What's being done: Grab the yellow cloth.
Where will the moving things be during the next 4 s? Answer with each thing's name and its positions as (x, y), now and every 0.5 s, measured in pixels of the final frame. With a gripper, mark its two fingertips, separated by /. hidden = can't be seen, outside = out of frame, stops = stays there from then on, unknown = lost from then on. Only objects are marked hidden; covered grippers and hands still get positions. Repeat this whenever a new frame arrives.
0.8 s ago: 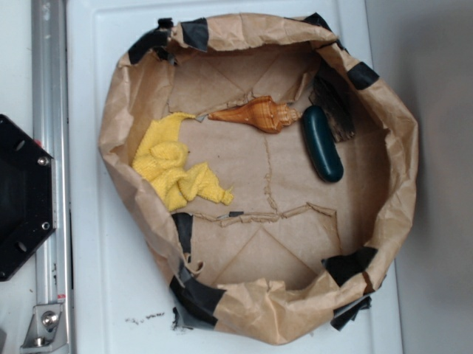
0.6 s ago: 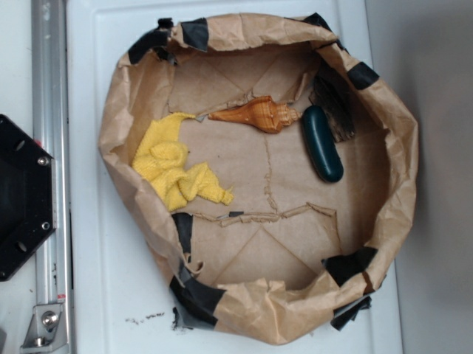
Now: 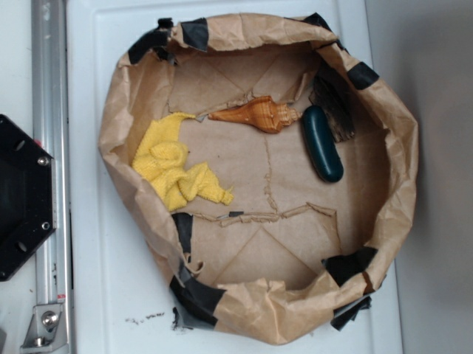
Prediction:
yellow cloth: (175, 165) (175, 165) (175, 165) (175, 165) (175, 165) (175, 165) (174, 164) (178, 157) (190, 146)
black robot gripper: outside (83, 190)/(95, 125) (130, 193)/(144, 126) (177, 199)/(193, 132) (185, 204)/(202, 139) (183, 203)/(200, 141) (173, 187)/(189, 131) (173, 169)/(183, 135) (181, 153)/(186, 139)

